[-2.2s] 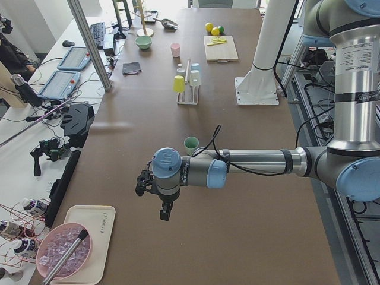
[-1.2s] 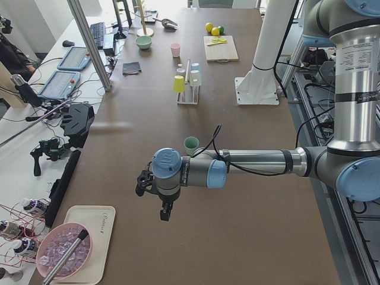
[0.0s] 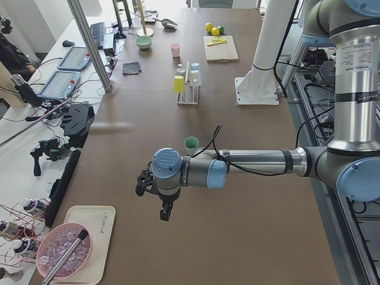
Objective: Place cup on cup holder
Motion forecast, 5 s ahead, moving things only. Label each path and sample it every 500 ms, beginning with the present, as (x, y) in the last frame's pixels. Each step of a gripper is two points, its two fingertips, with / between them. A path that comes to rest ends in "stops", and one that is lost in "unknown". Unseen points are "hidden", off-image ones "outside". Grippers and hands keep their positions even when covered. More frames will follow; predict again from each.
robot's left gripper: (167, 216)/(173, 194) (167, 215)/(173, 194) (168, 216)/(173, 194) (167, 215)/(173, 194) (168, 216)/(173, 194) (168, 216)/(174, 194) (169, 217)/(174, 195) (169, 217)/(174, 195) (170, 218)/(175, 196) (160, 204)/(165, 184) (146, 183)/(154, 165)
robot's right gripper: (186, 5)/(187, 0) (186, 5)/(187, 1) (186, 5)/(186, 1) (185, 5)/(185, 1) (184, 6)/(184, 2) (184, 8)/(184, 3) (184, 8)/(184, 4) (181, 11)/(180, 6) (176, 15)/(174, 9) (170, 19)/(169, 13) (172, 23)/(169, 17)

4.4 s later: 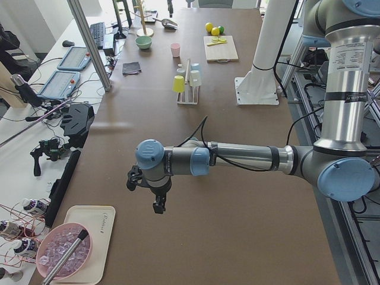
robot's left gripper: (163, 209)/(168, 188) (149, 187)/(156, 169) (138, 165)/(146, 149) (142, 157)/(150, 144) (153, 153)/(159, 140) (165, 149)/(169, 138) (177, 154)/(181, 142) (182, 155)/(186, 143) (183, 155)/(186, 143) stops
robot's right gripper: (171, 18)/(169, 12) (172, 23)/(169, 17) (173, 23)/(168, 17) (173, 25)/(167, 19) (173, 27)/(166, 21) (171, 31)/(163, 25) (170, 37)/(161, 32) (169, 43)/(160, 38) (172, 48)/(162, 44) (176, 52)/(165, 49) (178, 54)/(167, 52)

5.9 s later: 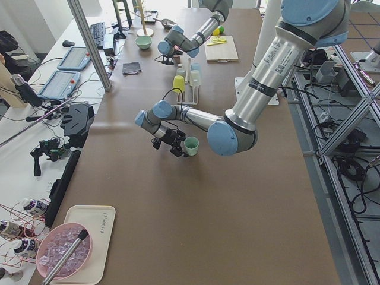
green cup: (191, 146) (191, 146) (191, 146) (191, 146) (192, 146) (192, 146) (193, 145) (194, 142) (194, 136) (192, 127) (186, 116)
robot's left gripper: (188, 156)/(190, 144) (189, 157)/(192, 145) (190, 157)/(192, 145) (190, 157)/(193, 145) (191, 157)/(193, 144) (192, 157)/(194, 145) (193, 157)/(195, 145) (196, 153)/(197, 145) (197, 147)/(198, 138) (194, 137)/(197, 128) (183, 129)/(188, 121)

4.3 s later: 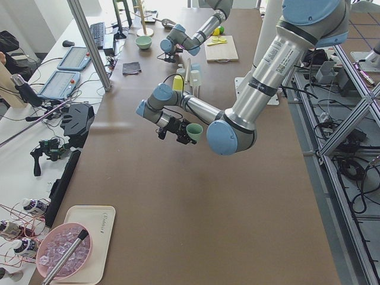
green cup: (194, 132) (189, 120) (181, 112) (173, 104) (165, 95) (168, 79) (171, 68) (173, 60) (177, 54) (182, 55) (187, 57)
pink cup: (175, 50) (175, 50) hidden hidden hidden (165, 27) (166, 25) (167, 23) (167, 22) (167, 25) (166, 27)
robot's left gripper: (196, 143)/(198, 134) (189, 132)/(193, 123) (176, 124)/(182, 116) (166, 116)/(174, 110) (156, 102)/(164, 97) (158, 80)/(166, 74) (166, 66)/(175, 59) (168, 60)/(177, 53) (167, 53)/(177, 47) (175, 54)/(184, 49) (180, 55)/(189, 50)
robot's right gripper: (180, 51)/(171, 50) (179, 51)/(172, 50) (178, 49)/(170, 48) (173, 45)/(165, 43) (169, 41)/(162, 38) (167, 33)/(160, 29) (170, 28)/(164, 24) (170, 24)/(164, 22) (171, 28)/(165, 26) (172, 30)/(166, 29) (170, 33)/(163, 32)

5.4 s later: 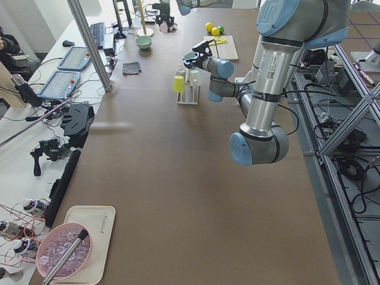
green cup: (191, 60) (195, 66) (194, 68) (193, 69) (193, 70) (193, 71) (193, 73) (193, 76) (195, 82) (196, 86) (196, 86)
pink cup: (164, 27) (162, 25) (163, 25) (167, 29) (172, 34) (175, 41) (176, 49) (177, 55) (178, 58) (179, 61) (179, 62)
robot's left gripper: (184, 60)/(192, 55) (188, 66)/(196, 61) (188, 67)/(196, 63) (187, 67)/(195, 62) (186, 68)/(194, 63) (185, 69)/(193, 65) (185, 70)/(193, 66) (185, 72)/(194, 67) (185, 72)/(196, 66) (184, 64)/(195, 58) (181, 54)/(193, 48)
robot's right gripper: (168, 33)/(161, 32) (166, 30)/(159, 29) (166, 30)/(158, 29) (171, 39)/(163, 38) (174, 38)/(166, 39) (173, 38)/(164, 39) (176, 49)/(166, 48) (180, 59)/(170, 57) (180, 64)/(170, 61) (182, 66)/(172, 63) (183, 66)/(173, 64)

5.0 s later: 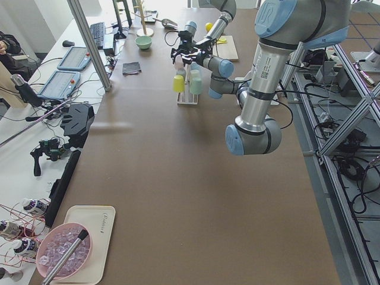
robot's left gripper: (181, 55)/(193, 50) (176, 47)/(188, 40) (155, 62)/(168, 54) (147, 89)/(158, 77) (147, 117)/(156, 104) (153, 143)/(157, 130) (159, 177)/(164, 161) (177, 212)/(180, 193) (183, 226)/(185, 204) (180, 220)/(182, 198) (176, 214)/(179, 192)
robot's right gripper: (183, 66)/(173, 64) (184, 66)/(174, 63) (185, 65)/(174, 63) (185, 64)/(172, 62) (175, 57)/(163, 56) (165, 52)/(155, 51) (155, 48)/(150, 44) (149, 35)/(148, 29) (156, 26)/(158, 20) (162, 17)/(166, 11) (173, 13)/(177, 7)

